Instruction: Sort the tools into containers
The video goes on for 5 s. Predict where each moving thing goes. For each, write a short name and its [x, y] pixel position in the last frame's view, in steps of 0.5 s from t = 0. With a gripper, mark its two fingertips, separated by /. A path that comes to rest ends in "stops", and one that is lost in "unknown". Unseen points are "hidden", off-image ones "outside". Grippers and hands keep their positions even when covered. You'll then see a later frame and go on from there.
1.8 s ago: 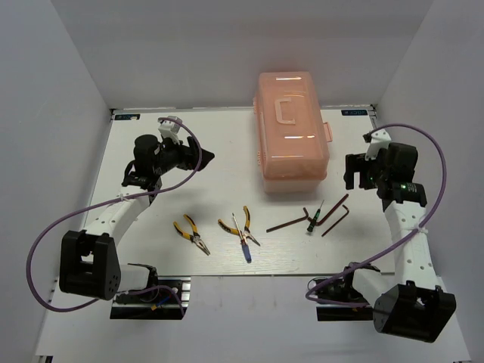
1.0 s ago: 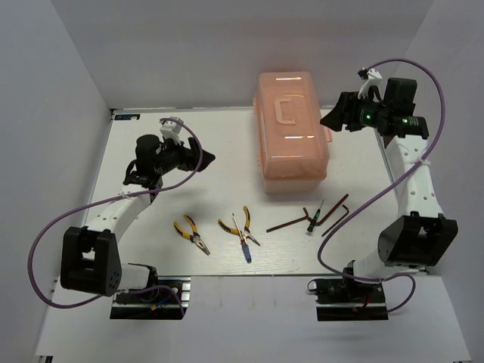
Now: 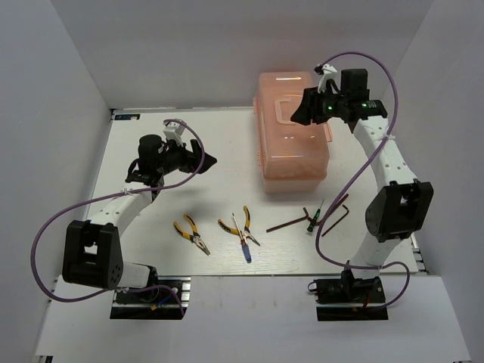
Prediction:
robot's left gripper: [199, 156]/[216, 160] [200, 157]/[216, 160] [202, 158]/[217, 162] [203, 157]/[218, 161] [205, 155]/[220, 160] [225, 125]/[237, 130] [258, 111]/[271, 112] [267, 106]/[280, 107] [268, 102]/[281, 101] [244, 117]/[261, 114] [223, 135]/[242, 137]
robot's right gripper: [292, 118]/[302, 115] [279, 113]/[289, 110] [274, 112]/[284, 112] [274, 113]/[281, 113] [276, 113]/[279, 113] [277, 111]/[279, 112] [277, 109]/[279, 110] [277, 109]/[279, 110] [274, 110]/[275, 111] [274, 107]/[280, 109] [272, 112]/[278, 113]

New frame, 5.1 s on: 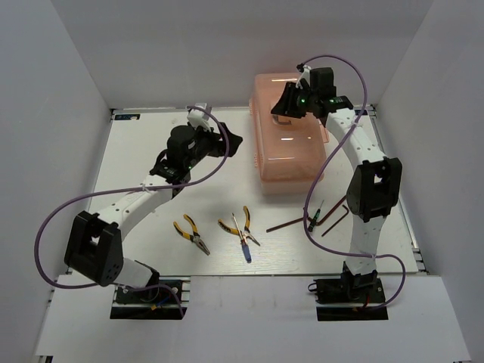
robot's left gripper: [221, 135]/[241, 138] [236, 113]/[254, 116] [256, 104]/[272, 105] [261, 107]/[275, 103] [265, 105]/[276, 99] [266, 108]/[274, 104] [269, 110]/[274, 107] [271, 110]/[274, 108] [272, 112]/[280, 109] [274, 114]/[277, 112] [274, 114]/[277, 112]
robot's right gripper: [272, 112]/[278, 113] [273, 112]/[275, 113] [269, 112]/[271, 113] [270, 111]/[272, 112] [270, 113]/[271, 114] [270, 113]/[271, 114] [269, 114]/[272, 115] [281, 114]/[288, 115] [321, 131]/[332, 133] [327, 140]/[340, 145] [320, 134]/[330, 140]

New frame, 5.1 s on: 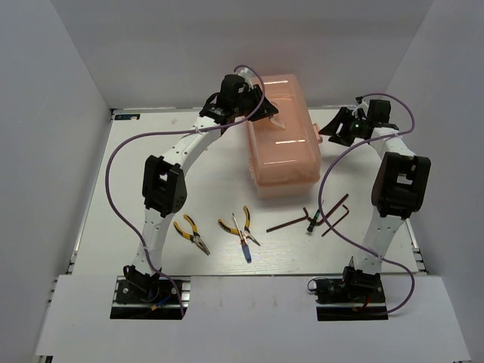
pink plastic toolbox: [284, 135] [283, 136] [281, 137] [275, 132] [267, 135] [263, 137] [263, 142] stops
blue-handled screwdriver: [242, 239] [242, 239] [242, 239] [242, 239] [242, 239] [241, 239] [236, 240] [231, 242] [225, 240] stops
robot's left gripper: [274, 114]/[277, 112] [274, 114]/[277, 113] [273, 115]/[276, 114] [250, 104]/[253, 103] [212, 121]/[214, 120] [199, 132]/[202, 131] [162, 139]/[173, 132] [158, 144]/[174, 137] [179, 162]/[180, 162] [188, 171]/[202, 180] [200, 183]/[207, 187]
robot's right gripper: [320, 132]/[329, 139] [317, 133]/[320, 137] [315, 134]/[316, 134] [319, 134]/[319, 135] [326, 137]/[327, 137] [328, 139]/[328, 140] [335, 141]/[336, 142] [334, 140]/[348, 149] [351, 170]/[362, 171] [330, 203]/[338, 202] [331, 216]/[339, 215]

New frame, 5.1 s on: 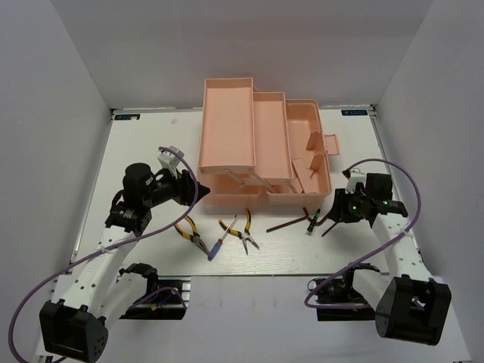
small green and black screwdriver: [315, 217] [315, 216] [313, 213] [313, 215] [313, 216] [313, 214] [317, 213] [319, 212] [322, 211] [326, 210] [331, 209]
robot's right gripper: [329, 216]/[336, 215] [312, 222]/[318, 223] [306, 222]/[315, 223] [308, 223]/[316, 224] [310, 223]/[317, 224] [309, 221]/[315, 222] [314, 220]/[318, 220] [315, 219]/[320, 220] [317, 220]/[320, 221] [319, 219]/[322, 220] [326, 218]/[329, 219]

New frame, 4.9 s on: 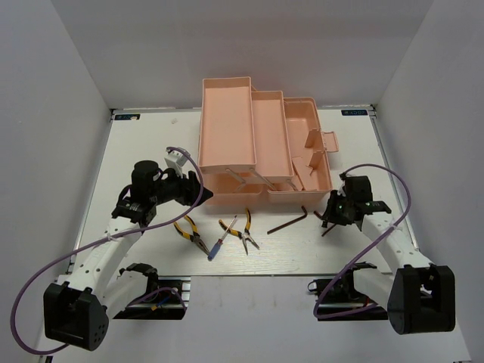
small green and black screwdriver: [329, 209] [337, 207] [332, 183] [316, 157] [302, 161] [286, 174] stops
blue-handled screwdriver: [222, 239] [222, 239] [222, 239] [222, 239] [222, 239] [222, 239] [222, 239] [222, 239] [222, 239] [222, 239] [241, 235]
robot's left gripper: [201, 187]/[212, 193] [201, 187]/[213, 193] [201, 188]/[213, 193] [200, 188]/[212, 194] [204, 192]/[215, 198] [212, 205]/[223, 212] [214, 224]/[228, 233] [214, 234]/[229, 244] [214, 238]/[228, 246] [218, 242]/[222, 244] [232, 243]/[235, 245]
robot's right gripper: [324, 218]/[327, 219] [332, 216]/[335, 217] [335, 204]/[339, 205] [310, 168]/[313, 168] [306, 170]/[309, 170] [303, 170]/[312, 170] [315, 178]/[321, 177] [316, 179]/[323, 178] [317, 180]/[323, 179] [316, 181]/[322, 181] [320, 180]/[323, 180]

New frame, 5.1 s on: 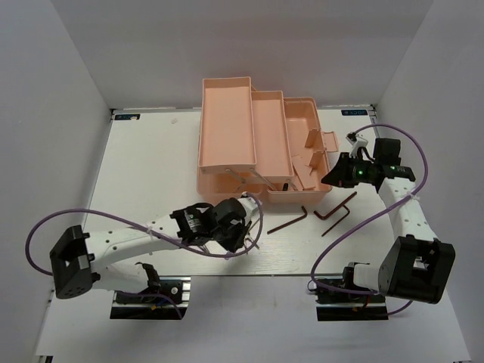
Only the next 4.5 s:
blue-handled screwdriver: [244, 234] [297, 187] [313, 155] [292, 170] stops
robot's left gripper: [240, 242]/[242, 244] [297, 196]/[300, 199] [319, 154]/[322, 156] [303, 141]/[318, 147] [285, 173]/[295, 183] [262, 203]/[272, 222] [260, 208]/[268, 227] stops
robot's right gripper: [322, 180]/[322, 180] [341, 175]/[341, 175] [343, 177]/[346, 178] [345, 178]/[348, 178] [346, 191]/[349, 192] [344, 204]/[351, 206] [341, 199]/[348, 202] [337, 207]/[342, 210] [332, 209]/[338, 212] [340, 206]/[345, 208]

